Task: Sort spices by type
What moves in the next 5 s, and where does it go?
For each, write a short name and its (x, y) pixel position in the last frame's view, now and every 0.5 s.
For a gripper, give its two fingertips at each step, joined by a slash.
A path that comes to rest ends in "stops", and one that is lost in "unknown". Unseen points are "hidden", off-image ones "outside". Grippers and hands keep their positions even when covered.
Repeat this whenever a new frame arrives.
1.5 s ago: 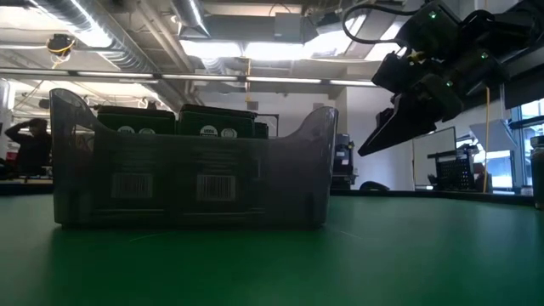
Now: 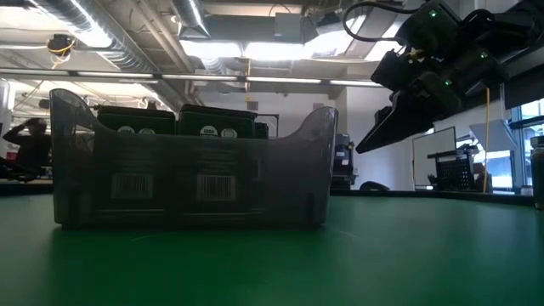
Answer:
small dark spice bottle: hidden hidden hidden hidden (152, 81) (212, 79) (269, 86) hidden hidden hidden hidden
robot's left gripper: outside outside outside outside (113, 63)/(112, 52) (215, 50)/(220, 44) (256, 75)/(261, 74) (266, 130)/(269, 132) (262, 157)/(265, 161) (267, 155)/(271, 160) (276, 134)/(281, 140)

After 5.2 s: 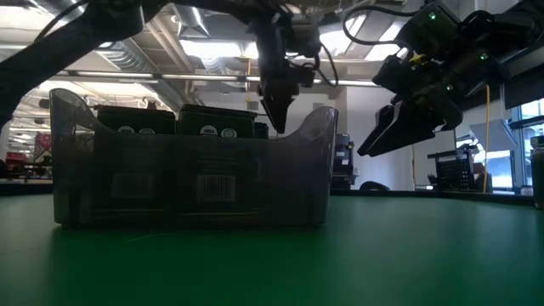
spice jar with yellow-green label: hidden hidden hidden hidden hidden hidden hidden (507, 133) (423, 115) (348, 105) (304, 126)
robot's left gripper: (277, 128)/(281, 132) (265, 108)/(268, 105) (247, 76)/(249, 62) (267, 59)/(270, 33) (271, 52)/(274, 26) (271, 54)/(275, 29) (272, 56)/(276, 32) (268, 45)/(269, 22) (225, 51)/(224, 42) (204, 81)/(203, 82) (183, 107)/(182, 109)
robot's right gripper: (367, 147)/(358, 148) (366, 142)/(357, 144) (406, 99)/(392, 105) outside/(515, 84) outside outside outside (525, 63)/(500, 73) (411, 65)/(406, 70) (353, 81)/(354, 81) (313, 103)/(313, 100)

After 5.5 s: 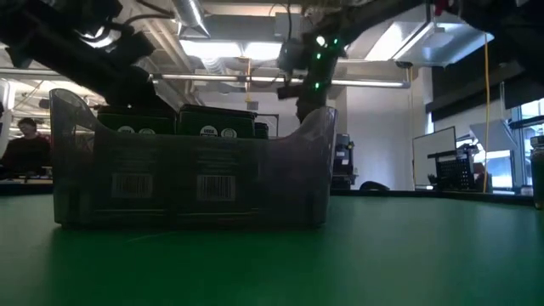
glass jar of green herbs: (542, 173) (542, 173) (542, 173) (542, 173) (542, 173) (542, 173) (542, 173) (541, 173) (540, 173) (534, 173) (526, 173)
robot's left gripper: (178, 115)/(181, 117) (177, 116)/(181, 119) (178, 114)/(183, 116) (178, 114)/(183, 114) (183, 104)/(188, 103) (186, 98)/(190, 96) stops
robot's right gripper: (302, 138)/(303, 134) (299, 150)/(300, 145) (312, 121)/(312, 116) (362, 63)/(359, 71) (433, 73)/(424, 78) (521, 115)/(501, 113) outside/(525, 132) outside outside outside/(541, 142) outside/(530, 143)

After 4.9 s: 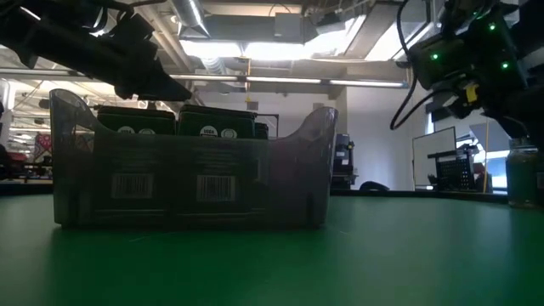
glass jar of green herbs: (526, 173) (526, 173) (496, 163) (418, 132) (349, 115) hidden hidden hidden hidden hidden hidden
robot's right gripper: outside/(529, 142) (542, 152)/(524, 145) (530, 149)/(517, 145) (430, 107)/(428, 106) (355, 99)/(355, 96) (313, 116)/(313, 110) (316, 144)/(315, 137) (313, 146)/(312, 140) (310, 146)/(309, 140) (311, 139)/(309, 133) (321, 109)/(319, 112)

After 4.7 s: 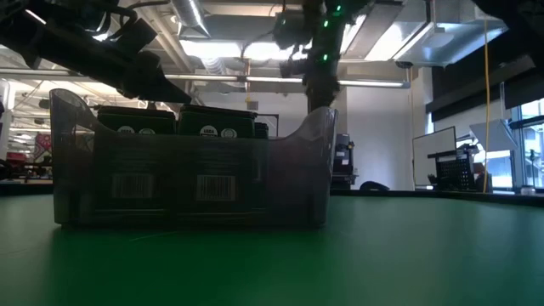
translucent gray plastic bin: (192, 160) (192, 160) (192, 160) (192, 160) (192, 160) (192, 160) (192, 160) (192, 160) (192, 160) (196, 160) (215, 162)
green spice tin with barcode: (134, 162) (134, 162) (134, 162) (134, 162) (134, 162) (134, 162) (134, 162) (134, 162) (134, 162) (138, 162) (154, 163)
green spice tin with barcode: (217, 162) (217, 162) (217, 162) (217, 162) (217, 162) (217, 162) (217, 162) (217, 162) (217, 162) (220, 162) (233, 162)
green spice tin with barcode: hidden hidden hidden hidden hidden hidden hidden hidden (461, 37) (359, 26) (353, 52)
robot's left gripper: (186, 99)/(191, 99) (191, 92)/(194, 90) (205, 90)/(205, 81) (246, 82)/(246, 67) (273, 76)/(276, 55) (277, 66)/(280, 41) (277, 67)/(280, 43) (277, 68)/(280, 43) (260, 44)/(259, 16) (207, 52)/(205, 31) (200, 53)/(198, 31)
robot's right gripper: (313, 123)/(312, 120) (331, 112)/(327, 114) (377, 88)/(368, 96) (518, 50)/(484, 71) outside outside outside outside outside/(450, 2) outside (321, 88)/(302, 72)

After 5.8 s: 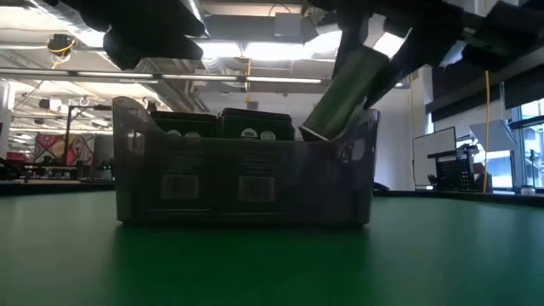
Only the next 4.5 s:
translucent gray plastic bin: (246, 164) (252, 164) (259, 165) stops
green spice tin with barcode: (181, 164) (188, 164) (195, 165) stops
green spice tin with barcode: (256, 163) (261, 164) (266, 164) stops
green spice tin with barcode: (344, 95) (335, 127) (325, 158) (322, 167) stops
robot's left gripper: (202, 53)/(200, 31) (202, 52)/(202, 31) (202, 52)/(202, 32) (208, 59)/(208, 39) (207, 62)/(208, 39) (211, 75)/(212, 54) stops
robot's right gripper: (360, 97)/(333, 84) (339, 120)/(317, 111) (360, 102)/(315, 87) outside/(500, 62) outside/(540, 64) outside outside outside outside outside

